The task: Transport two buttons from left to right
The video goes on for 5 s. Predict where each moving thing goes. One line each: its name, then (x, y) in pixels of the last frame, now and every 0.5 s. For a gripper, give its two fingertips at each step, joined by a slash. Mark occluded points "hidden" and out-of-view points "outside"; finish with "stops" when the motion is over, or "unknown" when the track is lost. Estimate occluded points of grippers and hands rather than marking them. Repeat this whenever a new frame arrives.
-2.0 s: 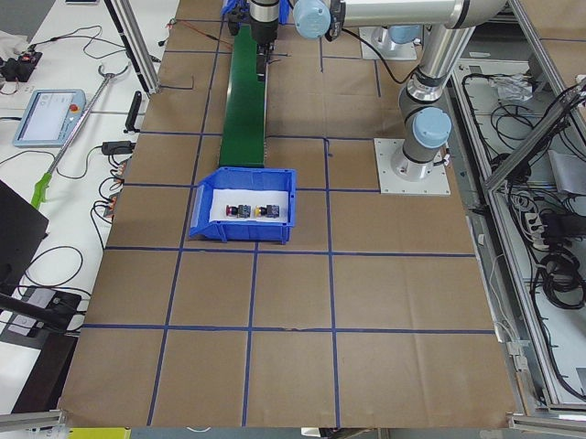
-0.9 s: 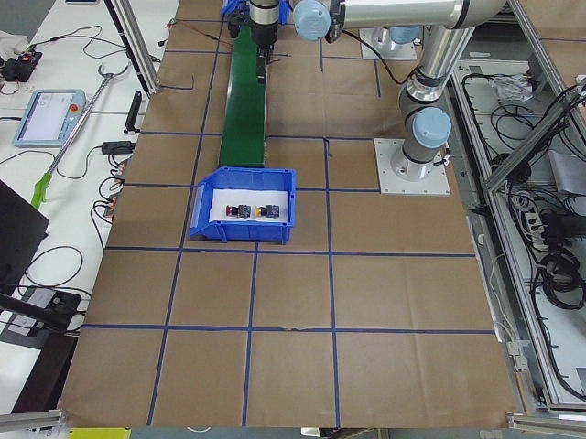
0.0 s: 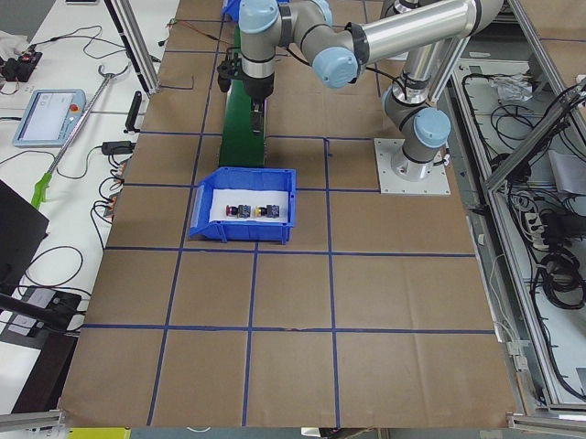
yellow push button: (267, 211) (267, 211) (267, 211) (267, 211) (267, 211) (267, 211) (267, 211) (267, 211) (266, 209) (259, 178) (248, 151)
robot's left gripper: (257, 134)/(260, 111) (268, 174)/(270, 149) (264, 188)/(267, 163) (261, 204)/(264, 180) (266, 212)/(268, 189) (267, 221)/(269, 198) (268, 222)/(269, 201) (267, 216)/(268, 206) (266, 208)/(266, 198) (263, 187)/(264, 177) (246, 154)/(249, 144)

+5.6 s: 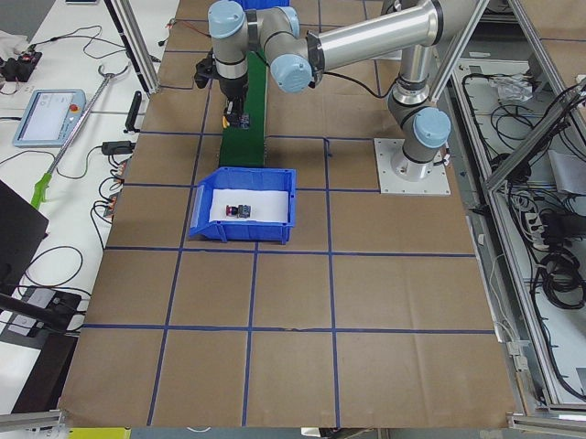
yellow push button: (236, 121) (234, 112) (234, 112) (238, 119) (241, 125) (242, 124) (242, 119) (242, 114) (243, 110) (243, 106) (244, 102)
robot's left gripper: (237, 127)/(240, 118) (234, 113)/(237, 104) (236, 123)/(239, 115) (239, 130)/(242, 123) (239, 128)/(244, 112) (234, 104)/(241, 86) (224, 118)/(233, 99) (226, 156)/(235, 135) (225, 189)/(233, 165) (224, 210)/(230, 187) (229, 216)/(234, 193)

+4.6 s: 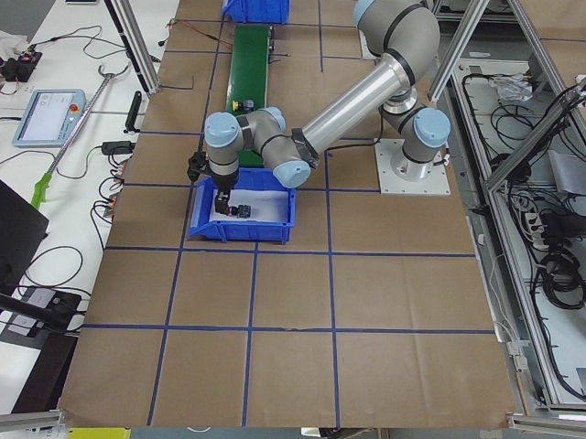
yellow push button: (244, 105) (244, 102) (244, 99) (244, 95) (244, 90) hidden hidden hidden hidden hidden hidden
red push button: (238, 211) (238, 211) (238, 211) (238, 207) (239, 198) (239, 173) (239, 148) (240, 131) (241, 121) (241, 129) (241, 135)
robot's left gripper: (224, 212)/(230, 189) (230, 216)/(235, 194) (232, 219)/(236, 197) (232, 216)/(235, 203) (233, 204)/(234, 196) (237, 180)/(238, 171) (234, 154)/(235, 146) (234, 124)/(235, 117) (236, 127)/(237, 119) (235, 142)/(236, 135) (236, 147)/(237, 141)

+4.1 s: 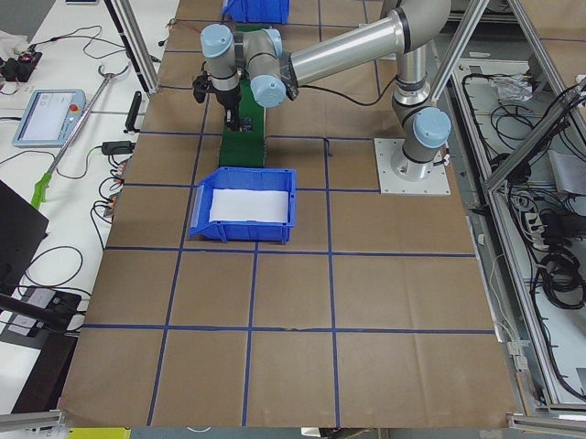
red push button: (241, 124) (241, 130) (241, 137) (241, 141) (241, 136) (242, 131) (242, 127) (243, 123) (243, 119) (243, 115) (244, 111)
robot's left gripper: (236, 130)/(236, 123) (236, 145)/(237, 139) (236, 147)/(237, 140) (230, 143)/(234, 126) (236, 117)/(239, 98) (255, 91)/(259, 73) (264, 88)/(267, 70) stops
robot's right gripper: outside outside outside outside outside (266, 7)/outside (254, 18)/(255, 7) (251, 32)/(252, 21) (247, 43)/(249, 31) (249, 49)/(250, 38) (249, 43)/(249, 38)

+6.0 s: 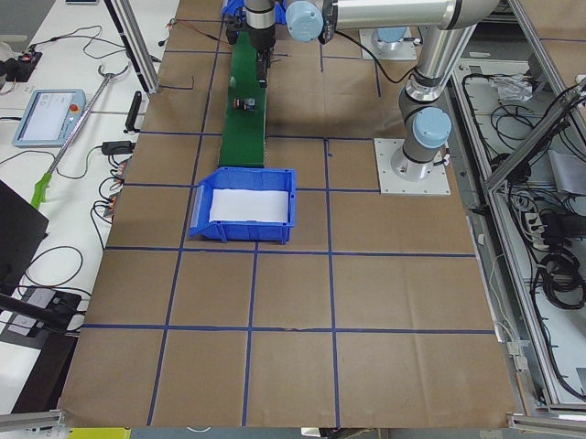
red push button: (244, 103) (245, 99) (245, 96) (245, 92) (246, 88) (246, 84) (246, 80) (246, 77) (246, 73) (247, 70) (247, 67)
robot's right gripper: outside outside outside (268, 0)/outside (271, 3)/outside outside outside outside outside (246, 0)/outside (246, 4)/outside

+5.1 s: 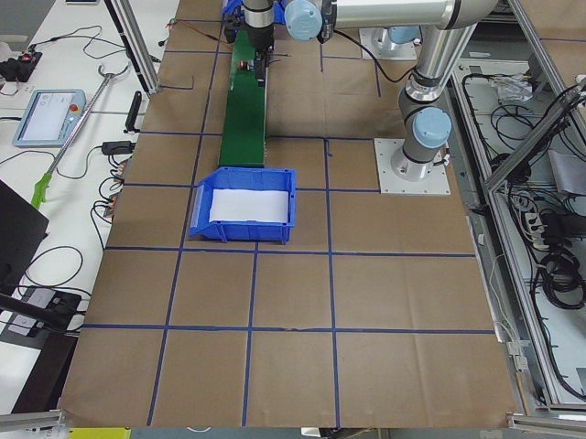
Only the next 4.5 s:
red push button: (247, 66) (248, 63) (248, 59) (248, 55) (249, 52) (249, 48) hidden hidden hidden hidden
robot's right gripper: (245, 6)/outside (245, 9)/outside (244, 13)/outside (248, 25)/(250, 13) (248, 31)/(251, 19) (244, 41)/(247, 29) (246, 50)/(248, 39) (251, 46)/(253, 40) (247, 25)/(249, 19) outside

